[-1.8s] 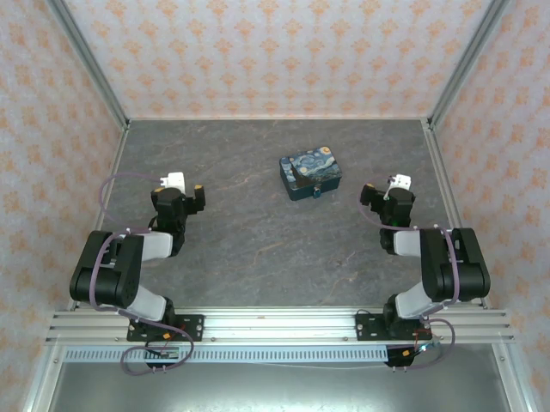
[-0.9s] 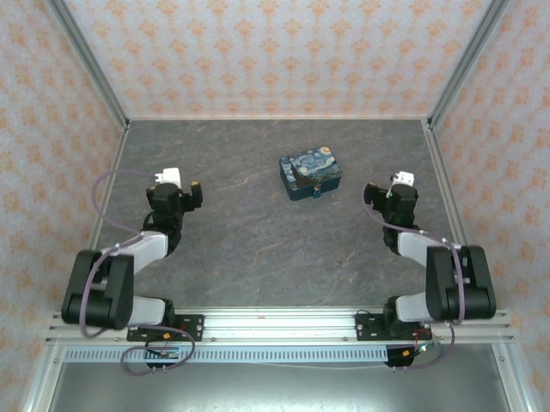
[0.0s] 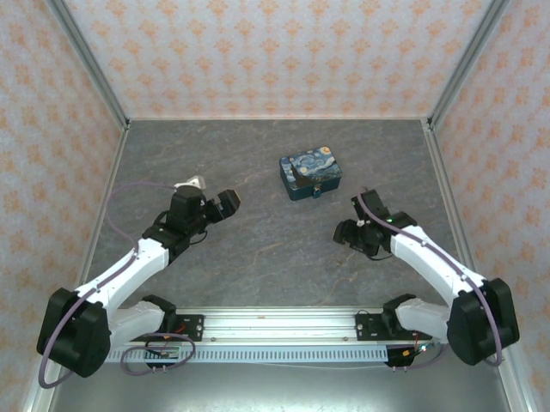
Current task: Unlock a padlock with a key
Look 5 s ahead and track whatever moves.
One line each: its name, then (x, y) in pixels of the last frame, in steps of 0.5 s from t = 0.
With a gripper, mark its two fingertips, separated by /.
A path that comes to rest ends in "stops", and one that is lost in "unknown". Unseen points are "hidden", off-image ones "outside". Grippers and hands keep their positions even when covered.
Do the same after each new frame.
small silver key: (339, 264) (339, 264) (339, 264) (339, 264) (339, 264) (339, 264) (319, 232) hidden hidden hidden hidden
robot's left gripper: (210, 207)/(234, 196) (216, 206)/(240, 196) (216, 205)/(241, 195) (217, 202)/(241, 192) (217, 203)/(241, 193) (217, 200)/(241, 190) (222, 193)/(245, 184) (247, 172)/(260, 155) (271, 183)/(271, 158) (284, 179)/(281, 157) (286, 177)/(284, 157)
robot's right gripper: (336, 238)/(353, 241) (327, 259)/(339, 258) (330, 260)/(337, 259) (333, 263)/(341, 262) (333, 263)/(340, 262) (336, 262)/(337, 262) (321, 238)/(322, 238) (312, 189)/(313, 189) (304, 172)/(305, 171) (289, 173)/(289, 173) (284, 173)/(284, 172)

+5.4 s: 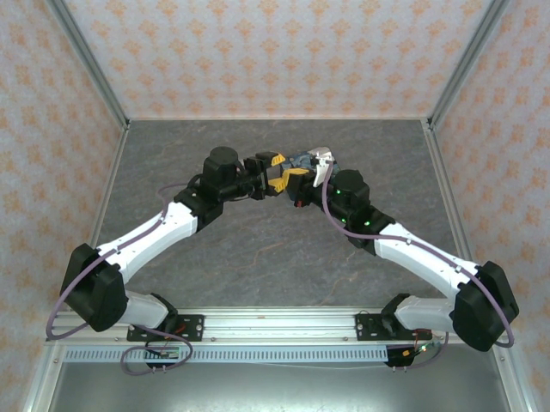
robot's left gripper: (286, 177)/(284, 159) (286, 177)/(284, 165) (285, 174)/(285, 169) (286, 170)/(286, 169) (286, 139)/(286, 139) (280, 138)/(280, 138) (283, 136)/(284, 136) (284, 136)/(284, 136) (284, 136)/(284, 136) (284, 136)/(284, 136) (271, 139)/(285, 137)
robot's right gripper: (284, 172)/(284, 172) (283, 173)/(283, 173) (284, 172)/(284, 172) (286, 179)/(292, 175) (309, 174)/(321, 167) (302, 165)/(306, 158) (286, 163)/(288, 156) (284, 160)/(285, 156) (284, 157)/(285, 154) (282, 157)/(282, 156) (289, 164)/(289, 163)

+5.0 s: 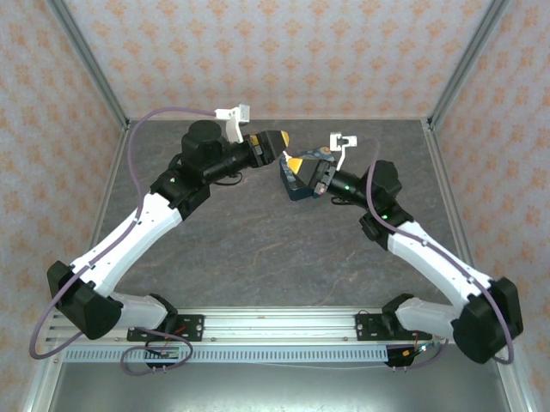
blue Starry Night tin box: (310, 173) (310, 173) (310, 173) (310, 175) (307, 179) (295, 192) (288, 195) stops
small teal padlock: (317, 192) (317, 192) (317, 192) (315, 194) (309, 199) (286, 212) (277, 214) stops
small silver key: (288, 157) (318, 182) (330, 189) (331, 190) (330, 191) (324, 195) (309, 201) (296, 199) (292, 199) stops
robot's left gripper: (272, 139)/(286, 137) (258, 166)/(285, 158) (272, 184)/(298, 175) (274, 191)/(299, 182) (266, 196)/(292, 186) (241, 203)/(267, 192) (236, 204)/(261, 195) (243, 200)/(269, 207) (254, 215)/(275, 221) (263, 218)/(278, 221) (264, 217)/(278, 221)
robot's right gripper: (288, 163)/(288, 163) (321, 186)/(321, 186) (332, 193)/(332, 193) (332, 194)/(332, 194) (331, 195)/(331, 195) (326, 198)/(326, 198) (308, 202)/(308, 202) (294, 202)/(294, 202) (290, 201)/(291, 201) stops

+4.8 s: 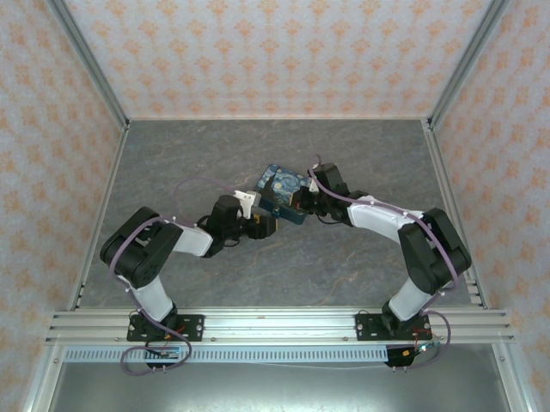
small teal padlock: (276, 212) (276, 211) (276, 210) hidden hidden hidden hidden hidden hidden hidden (290, 222)
small silver key: (290, 198) (290, 198) (290, 198) (290, 198) (290, 198) (291, 198) (293, 208) (295, 222) (297, 231) (296, 228) (296, 226)
robot's left gripper: (264, 217)/(277, 221) (267, 215)/(280, 220) (272, 212)/(284, 217) (275, 211)/(285, 215) (278, 209)/(286, 211) (281, 209)/(286, 210) (284, 210)/(288, 210) (282, 220)/(285, 219) (285, 219)/(288, 217) stops
robot's right gripper: (289, 200)/(290, 200) (289, 200)/(289, 200) (289, 200)/(289, 200) (289, 199)/(289, 199) (289, 199)/(289, 199) (290, 198)/(290, 198) (299, 198)/(300, 198) (306, 231)/(306, 231) (297, 235)/(297, 235) (296, 230)/(296, 230) (296, 228)/(296, 228)

